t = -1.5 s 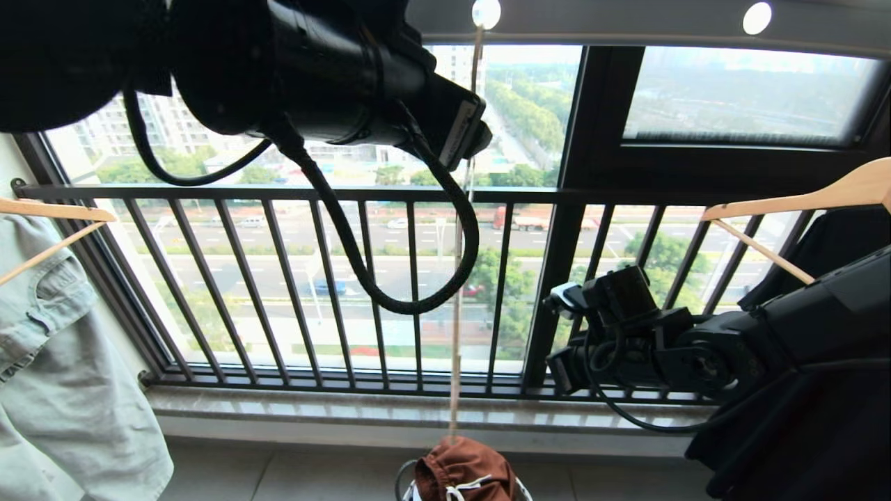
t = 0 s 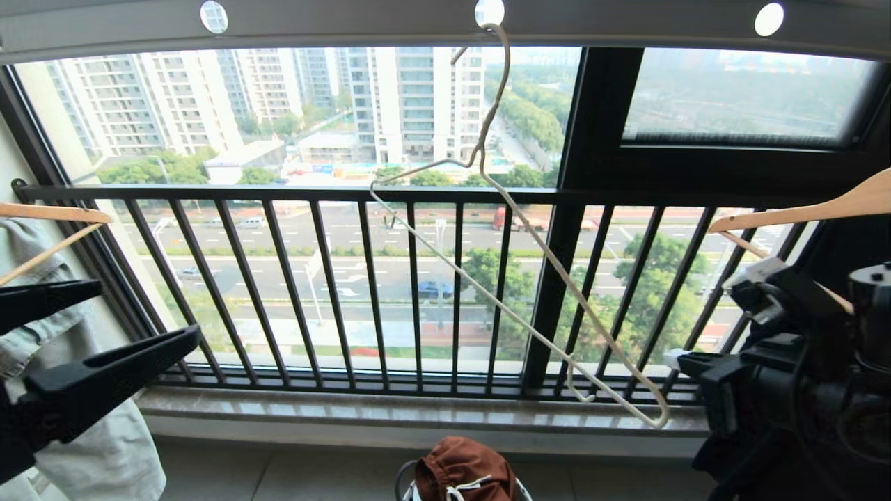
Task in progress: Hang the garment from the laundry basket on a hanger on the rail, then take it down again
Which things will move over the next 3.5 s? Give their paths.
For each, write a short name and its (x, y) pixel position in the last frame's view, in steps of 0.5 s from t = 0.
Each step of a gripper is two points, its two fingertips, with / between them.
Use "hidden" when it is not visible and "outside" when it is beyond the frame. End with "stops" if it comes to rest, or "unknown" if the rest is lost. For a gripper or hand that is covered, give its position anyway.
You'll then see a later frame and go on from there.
beige wire hanger: (515, 239) (520, 228) (524, 216) (526, 216) (526, 223) (526, 231) (512, 234) (520, 236)
robot's left gripper: (94, 279)/(195, 324) outside/(48, 355) outside outside outside outside stops
robot's right gripper: (671, 357)/(672, 356) outside outside outside outside outside outside outside

